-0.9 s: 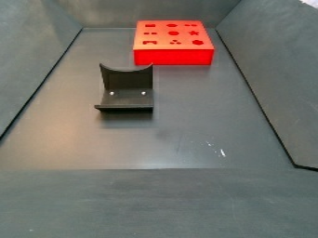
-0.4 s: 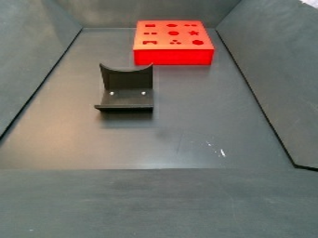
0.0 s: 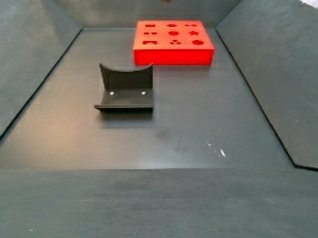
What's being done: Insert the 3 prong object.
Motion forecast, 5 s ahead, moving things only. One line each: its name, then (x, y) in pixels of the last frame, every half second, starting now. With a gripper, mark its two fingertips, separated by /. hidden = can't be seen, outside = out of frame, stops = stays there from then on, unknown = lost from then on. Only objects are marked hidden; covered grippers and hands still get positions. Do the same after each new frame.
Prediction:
brown three-prong peg: (166, 0) (167, 3) (170, 16) (171, 17) (175, 18) (175, 24) (177, 21) (178, 18) (176, 19) (174, 22) (174, 27)
robot gripper: outside outside (164, 11)/(175, 8) (165, 11)/(176, 9) (169, 13)/(179, 10) (170, 19)/(180, 17) (171, 16)/(181, 14) (172, 13)/(182, 10) (170, 14)/(181, 12) (168, 18)/(179, 15) (168, 23)/(178, 21)

